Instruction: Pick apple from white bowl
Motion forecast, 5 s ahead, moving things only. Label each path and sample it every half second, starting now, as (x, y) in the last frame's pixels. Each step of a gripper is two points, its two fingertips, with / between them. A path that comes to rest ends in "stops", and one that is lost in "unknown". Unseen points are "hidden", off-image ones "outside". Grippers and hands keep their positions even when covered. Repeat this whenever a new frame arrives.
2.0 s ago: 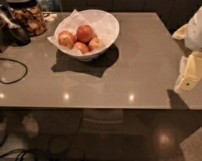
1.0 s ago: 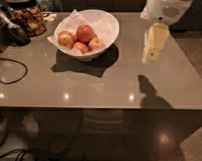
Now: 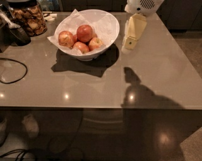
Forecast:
robot gripper: (126, 52)/(126, 10) (115, 48)/(118, 14) (109, 45)/(115, 15) (106, 44)/(113, 15) (101, 44)/(110, 17) (89, 40)/(99, 15) (83, 38)/(93, 14) (82, 36)/(93, 14) (81, 35)/(93, 15) (81, 36)/(93, 17) (80, 37)/(93, 19)

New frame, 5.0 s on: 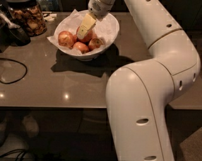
red apple: (85, 33) (85, 33) (85, 33) (85, 33) (85, 33) (85, 31) (84, 30) (83, 29) (84, 33) stops
robot gripper: (80, 37)/(93, 19) (80, 39)/(93, 22) (80, 41)/(93, 24) (81, 41)/(90, 27) (83, 40)/(88, 28) (84, 39)/(88, 26) (82, 38)/(87, 25) (82, 36)/(86, 24) (82, 35)/(87, 24) (86, 28)/(89, 23) (87, 26)/(89, 22)

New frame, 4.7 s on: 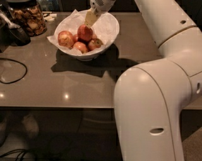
robot gripper: (87, 26)/(89, 23) (87, 26)/(89, 22) (86, 25)/(88, 22) (84, 27)/(89, 20) (79, 32)/(91, 15) (79, 33)/(92, 15) (80, 35)/(92, 17) (80, 36)/(92, 19) (80, 37)/(92, 20) (81, 37)/(90, 23) (80, 37)/(89, 24)

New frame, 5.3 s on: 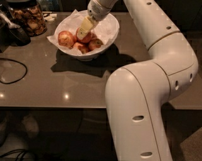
red apple: (84, 35) (84, 35) (84, 35) (84, 35) (84, 35) (83, 34) (82, 31) (81, 27) (80, 22) (81, 18) (82, 16)
robot gripper: (80, 38)/(89, 25) (80, 38)/(89, 26) (80, 39)/(88, 28) (80, 39)/(88, 29) (80, 39)/(88, 29) (80, 38)/(87, 28) (79, 35)/(86, 25) (77, 32)/(85, 22) (76, 27)/(84, 17) (77, 24)/(85, 13) (78, 21)/(86, 10)

